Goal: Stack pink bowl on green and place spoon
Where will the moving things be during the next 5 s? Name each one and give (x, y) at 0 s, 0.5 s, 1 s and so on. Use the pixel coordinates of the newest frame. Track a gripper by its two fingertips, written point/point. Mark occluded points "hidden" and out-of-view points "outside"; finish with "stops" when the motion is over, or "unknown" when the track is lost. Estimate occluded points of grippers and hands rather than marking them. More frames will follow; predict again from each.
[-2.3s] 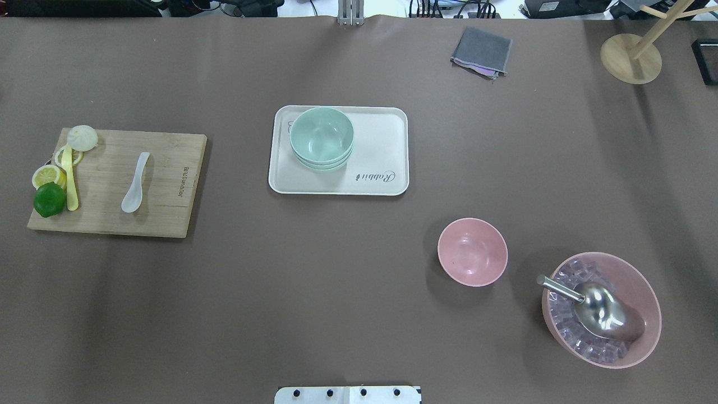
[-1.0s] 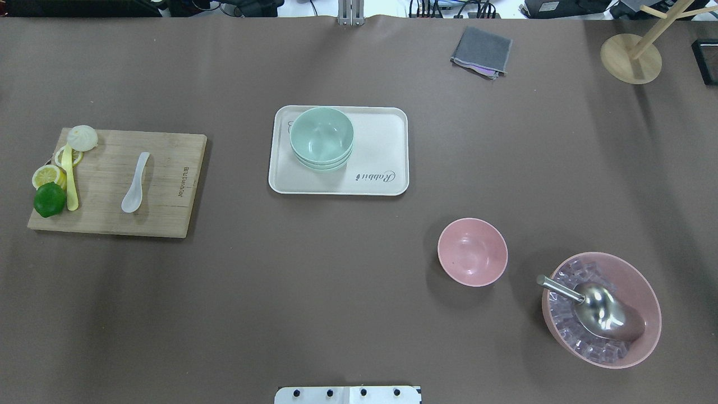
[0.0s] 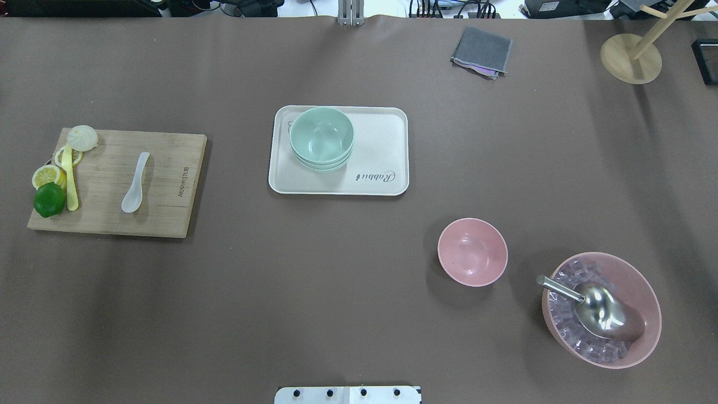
robot's left gripper: outside outside outside outside outside outside outside outside/(37, 120) (21, 109)/(60, 115) (28, 107)/(67, 111) (34, 101)/(72, 105)
robot's right gripper: outside outside outside outside outside (709, 131)/outside (647, 123)/(686, 117) (549, 155)/(579, 141) (479, 209)/(507, 194) (476, 232)/(502, 218) (482, 231)/(490, 227)

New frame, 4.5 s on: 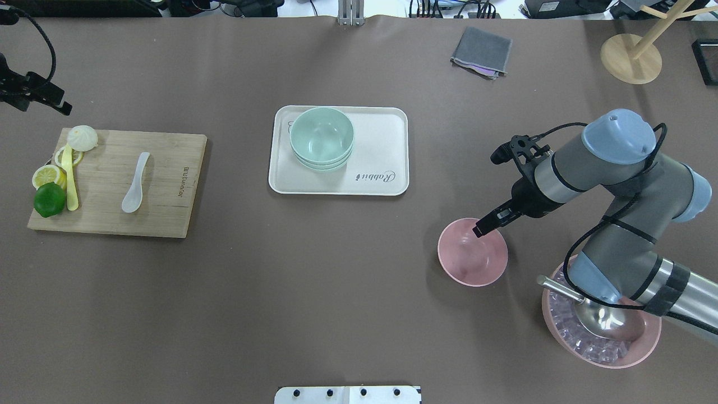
small pink bowl: (472, 251) (466, 247) (459, 224) (451, 185) (444, 154) (438, 133) (436, 124) (436, 122) (436, 122) (436, 122) (430, 117)
robot's left gripper: (29, 107)/(67, 111) (34, 100)/(72, 104) (56, 98)/(94, 101) (109, 111)/(148, 112) (107, 136)/(146, 139) (109, 148)/(144, 151) (125, 160)/(154, 161) (126, 166)/(150, 167) (130, 169)/(149, 170) (133, 171)/(149, 171) (139, 170)/(145, 171)
robot's right gripper: (476, 232)/(502, 218) (482, 231)/(489, 227) (482, 215)/(483, 215) (477, 182)/(478, 182) (468, 152)/(470, 152) (464, 131)/(466, 131) (464, 128)/(465, 128) (464, 128)/(466, 128) (465, 128)/(466, 128) (465, 127)/(467, 127) (459, 123)/(461, 124)

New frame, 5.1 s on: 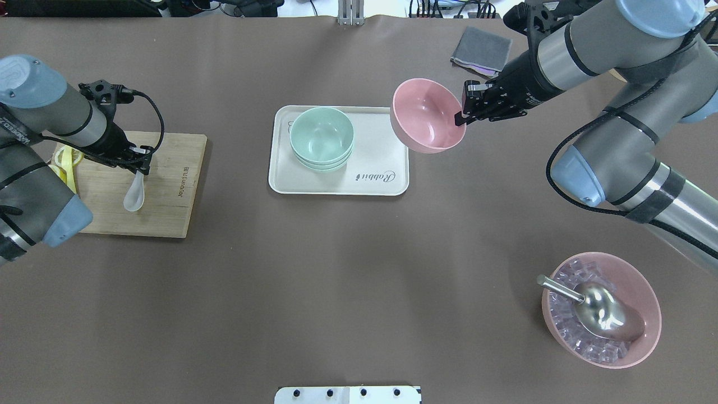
small pink bowl: (429, 116) (417, 107) (382, 111) (344, 116) (322, 121) (320, 125) (320, 129) stops
white soup spoon: (137, 185) (136, 183) (133, 180) (131, 177) (129, 176) (129, 176) (129, 176) (133, 173) (163, 152) (231, 121) (292, 118)
robot's left gripper: (139, 170)/(146, 170) (138, 168)/(144, 168) (135, 162)/(142, 162) (132, 159)/(139, 159) (132, 159)/(138, 159) (131, 160)/(138, 160) (131, 160)/(138, 160) (133, 159)/(139, 159) (165, 134)/(171, 134) (236, 97)/(242, 96) (296, 94)/(303, 93)
robot's right gripper: (457, 122)/(459, 122) (438, 111)/(440, 112) (397, 108)/(399, 108) (362, 114)/(364, 114) (352, 130)/(354, 131) (348, 129)/(350, 130) (348, 129)/(350, 130) (341, 126)/(363, 131) (347, 109)/(386, 121) (407, 108)/(445, 119) (453, 100)/(489, 111)

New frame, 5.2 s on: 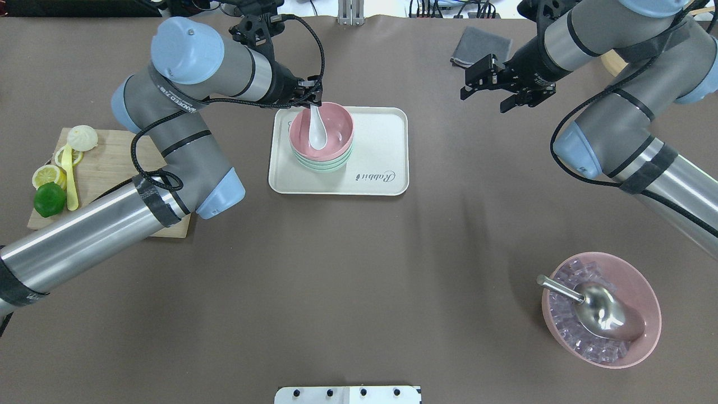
robot's left gripper: (307, 101)/(314, 100) (318, 99)/(324, 97) (310, 89)/(324, 85) (283, 92)/(310, 84) (166, 88)/(205, 86) (26, 78)/(72, 89) outside outside outside outside outside
robot's right gripper: (461, 97)/(498, 108) (468, 97)/(504, 109) (469, 98)/(505, 109) (484, 86)/(520, 100) (555, 67)/(595, 74) (679, 92)/outside outside outside outside stops

